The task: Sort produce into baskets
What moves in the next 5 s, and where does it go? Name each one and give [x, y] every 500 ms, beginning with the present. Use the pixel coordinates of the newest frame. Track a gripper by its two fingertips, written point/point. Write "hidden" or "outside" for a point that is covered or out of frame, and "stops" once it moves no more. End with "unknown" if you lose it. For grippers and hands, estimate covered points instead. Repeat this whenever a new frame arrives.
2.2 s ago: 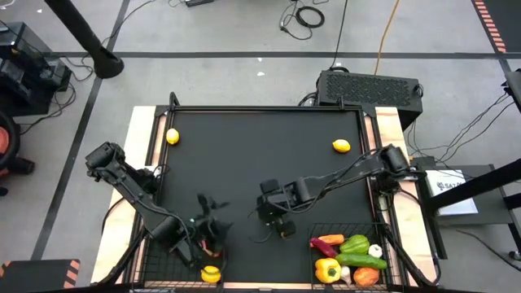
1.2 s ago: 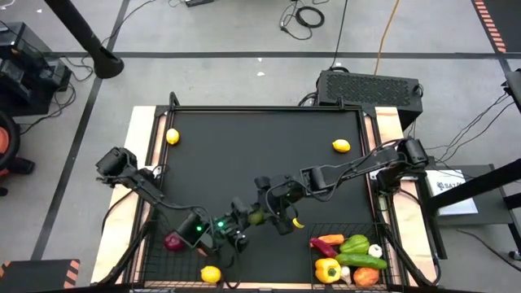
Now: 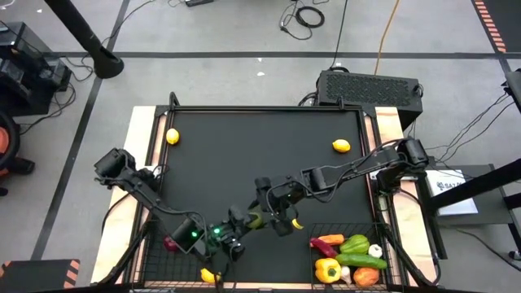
green lime: [255, 220] [232, 239] hidden hidden hidden [165, 274] stops
yellow lemon: [341, 146] [341, 146] [341, 146] [341, 146] [341, 146] [341, 146] [341, 146] [341, 146] [341, 146] [338, 150] [333, 155]
left gripper: [256, 216]/[259, 225] [233, 235]/[234, 242] [210, 246]/[212, 255] [187, 255]/[189, 266] [176, 253]/[179, 266] [212, 207]/[221, 223] [224, 196]/[233, 214] [225, 197]/[234, 215] [225, 197]/[234, 215] [226, 195]/[234, 213] [226, 193]/[235, 211]
right gripper: [248, 208]/[257, 229] [272, 197]/[281, 221] [285, 186]/[292, 209] [295, 174]/[299, 197] [306, 161]/[308, 182] [324, 141]/[324, 161] [335, 137]/[335, 156] [339, 138]/[340, 155] [340, 139]/[341, 153] [337, 144]/[338, 157] [332, 149]/[334, 162]

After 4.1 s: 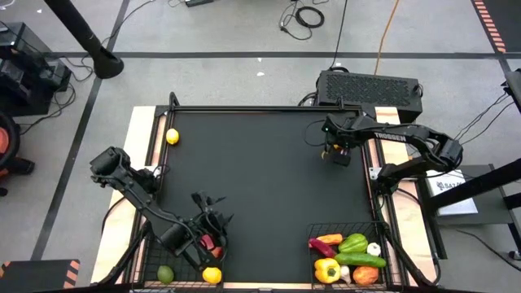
yellow lemon: [341, 146] [337, 151] [332, 157] [328, 162] [326, 163] [323, 164] [307, 169] [288, 193] [287, 221] [283, 224] [281, 227]
left gripper: [225, 197]/[234, 215] [226, 195]/[234, 213] [227, 193]/[235, 211] [227, 190]/[236, 208] [227, 191]/[236, 208] [227, 191]/[236, 208] [236, 194]/[242, 212] [259, 205]/[259, 223] [279, 214]/[274, 234] [285, 217]/[278, 236] [287, 219]/[282, 236]
right gripper: [340, 139]/[341, 152] [336, 145]/[337, 158] [332, 150]/[333, 163] [327, 155]/[329, 168] [325, 156]/[327, 170] [322, 158]/[324, 171] [306, 163]/[308, 177] [286, 185]/[290, 202] [282, 211]/[290, 229] [279, 214]/[287, 232] [276, 217]/[285, 234]

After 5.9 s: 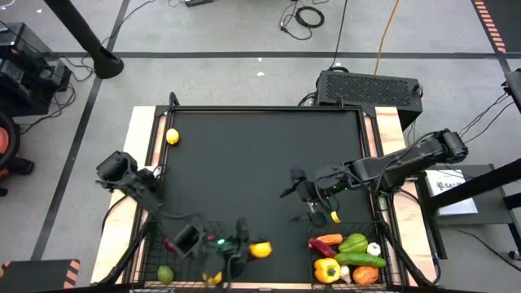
yellow lemon: [260, 249] [216, 248] [192, 237] [187, 242] stops
dark red apple: [174, 241] [174, 241] hidden hidden [168, 251] stops
left gripper: [265, 241]/[260, 257] [217, 240]/[214, 256] [190, 230]/[195, 243] [193, 220]/[201, 233] [225, 165]/[226, 183] [201, 132]/[200, 150] [179, 129]/[177, 146] [175, 130]/[173, 145] [174, 130]/[172, 144] [178, 132]/[176, 145] [188, 136]/[186, 149]

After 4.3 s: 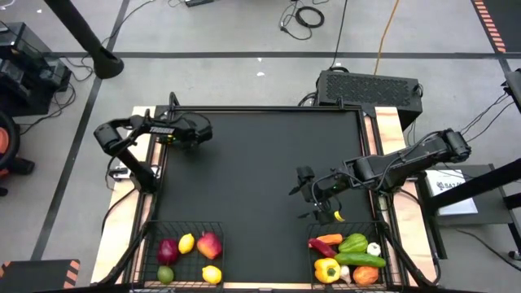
yellow lemon: hidden hidden hidden hidden [206, 204] [184, 246] [191, 257] [192, 268] [192, 275] stops
left gripper: [173, 130]/[172, 143] [184, 135]/[182, 148] [194, 139]/[192, 152] [208, 154]/[204, 167] [212, 199]/[203, 212] [190, 243]/[177, 249] [195, 247]/[177, 259] [212, 210]/[205, 225] [230, 182]/[230, 195] [240, 170]/[240, 172] [227, 171]/[227, 172]
right gripper: [289, 194]/[297, 217] [289, 194]/[297, 217] [289, 194]/[297, 217] [289, 194]/[297, 217] [289, 194]/[298, 217] [290, 194]/[298, 217] [289, 190]/[297, 214] [302, 181]/[307, 199] [309, 180]/[311, 190] [309, 189]/[309, 191] [314, 192]/[314, 193]

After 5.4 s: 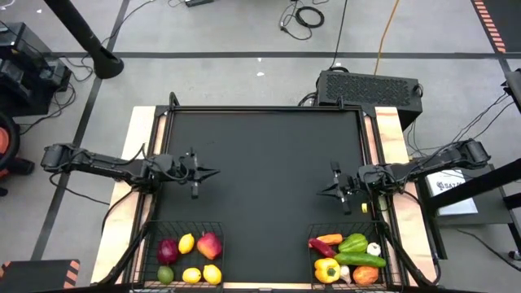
left gripper: [220, 171]/[220, 172] [216, 170]/[216, 171] [211, 170]/[211, 171] [207, 169]/[207, 169] stops
right gripper: [317, 193]/[317, 194] [319, 191]/[319, 192] [322, 188]/[322, 188] [326, 181]/[326, 182] [327, 177]/[327, 178] stops

